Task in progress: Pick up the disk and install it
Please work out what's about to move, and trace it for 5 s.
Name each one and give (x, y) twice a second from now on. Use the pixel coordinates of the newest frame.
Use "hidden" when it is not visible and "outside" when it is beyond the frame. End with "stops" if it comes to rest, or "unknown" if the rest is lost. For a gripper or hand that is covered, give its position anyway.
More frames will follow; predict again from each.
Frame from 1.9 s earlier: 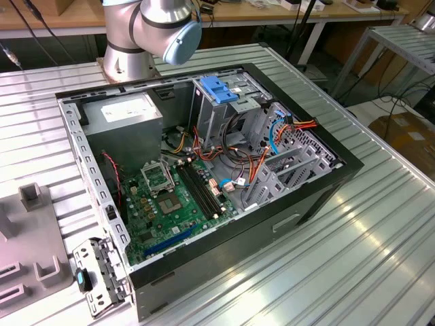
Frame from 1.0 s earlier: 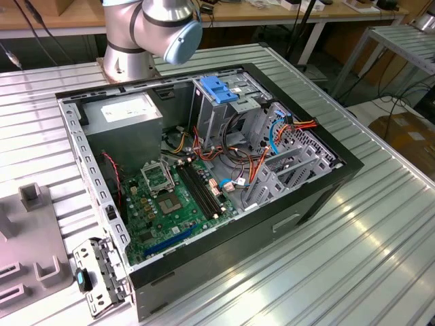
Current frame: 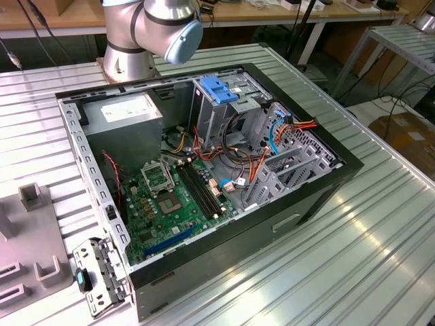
hard disk in blue caddy: hidden hidden hidden hidden hidden hidden hidden (5, 88) (6, 83) (8, 79) (9, 77)

